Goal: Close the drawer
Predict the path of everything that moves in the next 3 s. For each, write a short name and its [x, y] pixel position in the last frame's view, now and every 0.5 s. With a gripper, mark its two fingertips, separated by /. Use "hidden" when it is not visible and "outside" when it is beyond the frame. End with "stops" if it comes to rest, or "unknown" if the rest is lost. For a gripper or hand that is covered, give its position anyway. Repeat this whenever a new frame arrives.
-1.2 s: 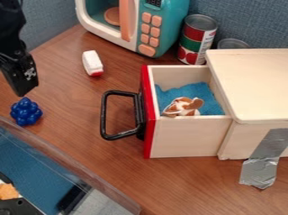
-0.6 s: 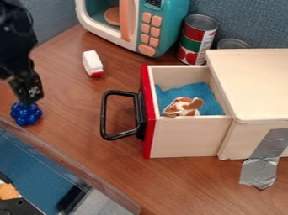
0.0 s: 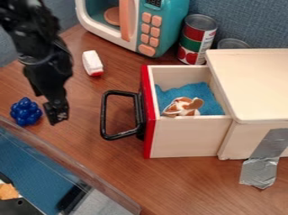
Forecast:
red-fronted wooden drawer with black handle: [181, 111] [183, 111] [193, 112] [204, 113] [223, 112] [239, 111] [245, 111]
brown and white plush toy: [183, 109] [185, 109] [195, 109] [207, 110] [221, 110] [232, 110] hidden
blue cloth: [190, 101] [192, 101] [201, 102] [212, 102] hidden hidden hidden
black robot gripper: [55, 123]/[39, 95] [76, 135]/[62, 108] [93, 133]/[79, 107] [110, 132]/[96, 107] [130, 129]/[116, 104] [148, 124]/[133, 101] [155, 123]/[140, 102]

